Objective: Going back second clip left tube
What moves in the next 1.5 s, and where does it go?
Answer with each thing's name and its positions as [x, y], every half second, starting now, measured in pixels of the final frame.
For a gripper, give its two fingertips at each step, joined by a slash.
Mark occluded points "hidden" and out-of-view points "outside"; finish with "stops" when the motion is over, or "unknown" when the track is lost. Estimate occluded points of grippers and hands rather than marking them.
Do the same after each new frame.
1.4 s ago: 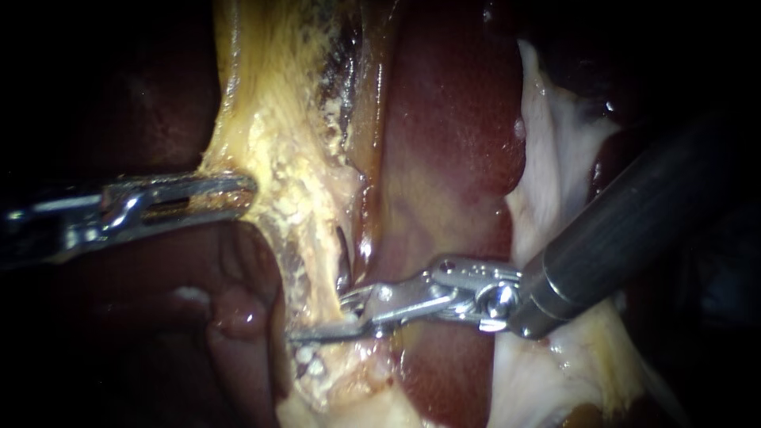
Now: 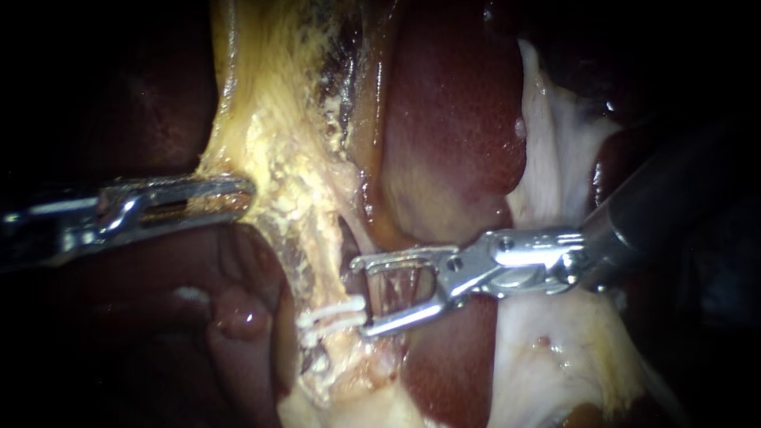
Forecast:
yellow gallbladder with duct: [301, 151] [301, 151] [307, 152] [326, 152]
left gripper: [252, 184]/[250, 210] [253, 184]/[250, 211] [266, 184]/[262, 208] [302, 182]/[298, 204]
right gripper: [352, 264]/[363, 332] [407, 216]/[417, 295] [423, 207]/[433, 290] [428, 204]/[440, 288]

